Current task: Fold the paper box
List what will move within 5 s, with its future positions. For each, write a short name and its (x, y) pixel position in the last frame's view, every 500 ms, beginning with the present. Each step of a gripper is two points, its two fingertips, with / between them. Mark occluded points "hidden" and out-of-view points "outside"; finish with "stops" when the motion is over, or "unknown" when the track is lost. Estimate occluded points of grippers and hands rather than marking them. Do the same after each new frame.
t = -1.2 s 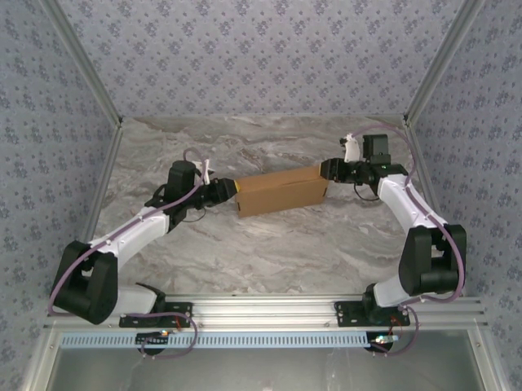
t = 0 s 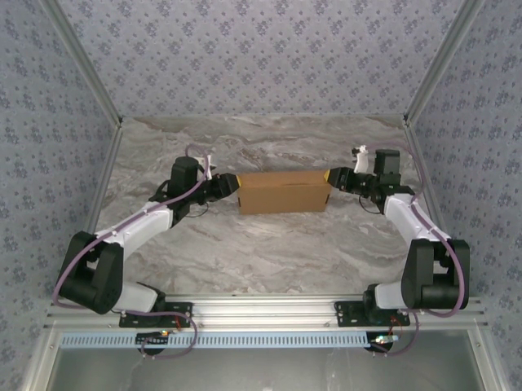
brown cardboard box: (283, 191) (282, 187) (281, 167) (278, 165) (274, 177) (273, 181) stops
robot's left gripper: (234, 186)/(240, 183) (235, 182)/(240, 179) (233, 161)/(239, 158) (232, 163)/(238, 160) (231, 198)/(238, 196) (220, 197)/(237, 195) (165, 178)/(196, 175) (137, 193)/(167, 186) (142, 191)/(170, 187) (148, 187)/(175, 184) (149, 187)/(176, 184)
robot's right gripper: (325, 176)/(329, 178) (323, 172)/(327, 174) (322, 152)/(325, 153) (318, 156)/(322, 157) (313, 189)/(317, 189) (320, 193)/(333, 194) (356, 160)/(385, 161) (363, 183)/(393, 189) (354, 185)/(382, 189) stops

